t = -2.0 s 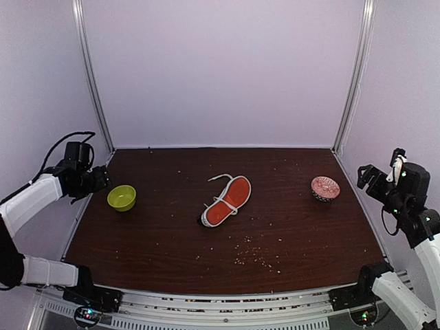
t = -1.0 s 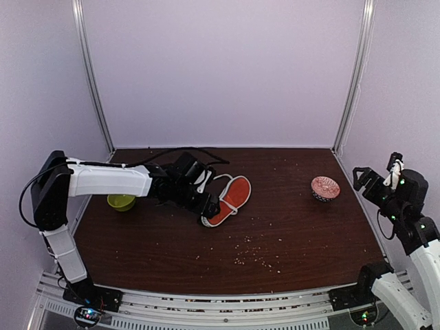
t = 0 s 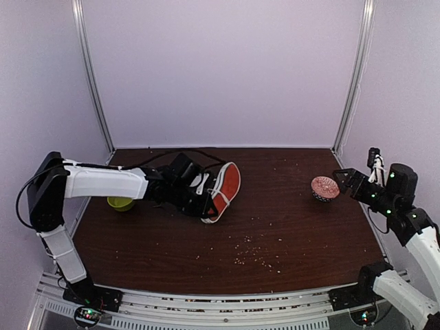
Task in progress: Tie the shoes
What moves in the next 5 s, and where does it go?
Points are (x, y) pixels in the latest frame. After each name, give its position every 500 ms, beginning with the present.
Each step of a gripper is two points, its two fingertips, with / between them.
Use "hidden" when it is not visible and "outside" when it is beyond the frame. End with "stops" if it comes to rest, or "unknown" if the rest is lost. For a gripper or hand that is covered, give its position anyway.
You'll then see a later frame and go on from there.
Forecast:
black sneaker with white laces: (221, 192) (232, 167) (232, 160) (226, 162) (202, 170) (166, 186) (196, 227) (215, 239) stops
left gripper: (217, 214)/(206, 215) (223, 192)/(214, 190) (221, 187)/(212, 184) (215, 188)/(207, 185) (190, 198)/(179, 199) (149, 220)/(142, 217) (190, 251)/(184, 248) (202, 246)/(198, 245) (200, 232)/(198, 235) (198, 226)/(195, 232) (159, 177)/(157, 181)
right gripper: (333, 172)/(341, 192) (275, 186)/(277, 190) (238, 188)/(241, 192) (233, 179)/(235, 182) (240, 147)/(241, 150) (204, 170)/(204, 173) (238, 206)/(239, 210) (263, 208)/(264, 212) (278, 214)/(279, 218) (283, 223)/(284, 226) (261, 201)/(262, 205)

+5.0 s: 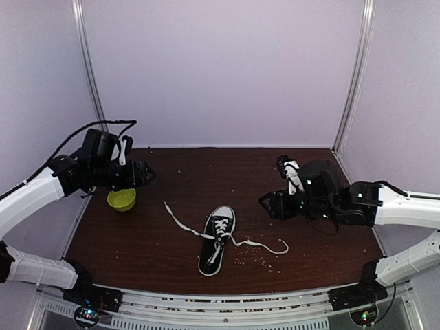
left gripper: (155, 173)/(154, 177) (124, 175)/(123, 179) (125, 183)/(124, 187) (124, 184)/(123, 189) (126, 185)/(124, 190) (148, 194)/(147, 199) (198, 214)/(197, 221) (223, 219)/(221, 226) (223, 218)/(220, 225) (216, 219)/(214, 224) (215, 223)/(213, 226)
right gripper: (259, 199)/(261, 203) (187, 210)/(191, 221) (174, 219)/(180, 229) (171, 224)/(177, 233) (173, 228)/(178, 235) (186, 226)/(189, 231) (214, 210)/(216, 214) (226, 201)/(228, 204) (241, 202)/(243, 208) (265, 209)/(267, 219) (289, 230)/(292, 242)

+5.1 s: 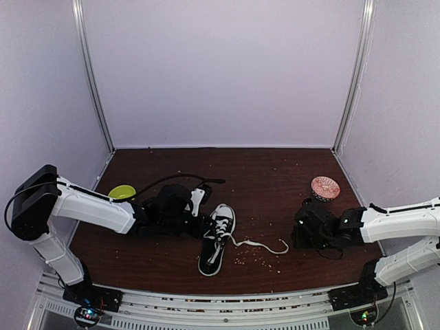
left gripper: (216, 223)/(214, 227) (216, 225)/(214, 228) (217, 224)/(215, 228) (219, 222)/(217, 226) (222, 220)/(219, 224) (230, 220)/(228, 223) (235, 218)/(233, 221) (236, 214)/(234, 217) (237, 215)/(234, 218) (238, 214)/(236, 217) (234, 213)/(232, 216)
right gripper: (292, 235)/(295, 247) (284, 246)/(287, 253) (278, 230)/(280, 234) (272, 199)/(273, 202) (266, 167)/(266, 171) (250, 146)/(252, 150) (243, 138)/(244, 142) (238, 139)/(239, 143) (238, 139)/(239, 142) (241, 136)/(242, 139) (236, 143)/(237, 147)

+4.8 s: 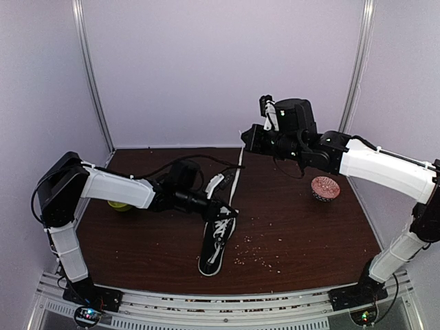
left gripper: (238, 213)/(236, 216) (227, 213)/(225, 216) (222, 215)/(220, 217) stops
right gripper: (241, 135)/(242, 139) (228, 156)/(229, 159) (229, 180)/(230, 183) (236, 204)/(238, 207) (223, 219)/(225, 223) (218, 218)/(221, 223) (221, 214)/(224, 220) (237, 222)/(240, 227) (238, 223)/(241, 227) (222, 216)/(224, 220) (219, 214)/(222, 218)

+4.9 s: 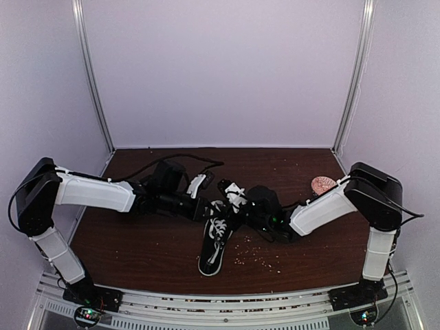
left gripper: (221, 214)/(219, 217) (221, 216)/(219, 218) (221, 217)/(219, 219) (218, 229)/(216, 231) (218, 231)/(216, 233) (218, 231)/(216, 233) (225, 222)/(223, 226) (235, 226)/(232, 229) (224, 234)/(220, 238) (218, 232)/(214, 235) (215, 231)/(212, 235)
right gripper: (218, 214)/(221, 218) (225, 212)/(228, 217) (233, 211)/(236, 215) (233, 235)/(236, 238) (218, 234)/(222, 238) (214, 232)/(218, 236) (228, 226)/(232, 230) (240, 229)/(243, 236) (235, 240)/(238, 246) (228, 235)/(232, 241) (221, 232)/(225, 237)

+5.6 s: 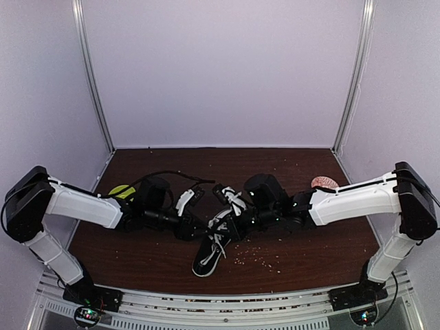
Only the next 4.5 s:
left gripper: (213, 232)/(210, 235) (207, 224)/(205, 227) (213, 229)/(211, 234) (215, 233)/(212, 239) (215, 232)/(213, 238) (216, 234)/(214, 238) (208, 237)/(206, 240) (208, 242)/(206, 244) (214, 242)/(212, 245) (217, 241)/(215, 245)
right gripper: (213, 228)/(217, 232) (213, 229)/(217, 232) (214, 229)/(217, 232) (214, 229)/(217, 232) (216, 228)/(218, 231) (219, 225)/(222, 229) (225, 230)/(228, 233) (228, 231)/(231, 235) (230, 233)/(233, 236) (232, 234)/(235, 238)

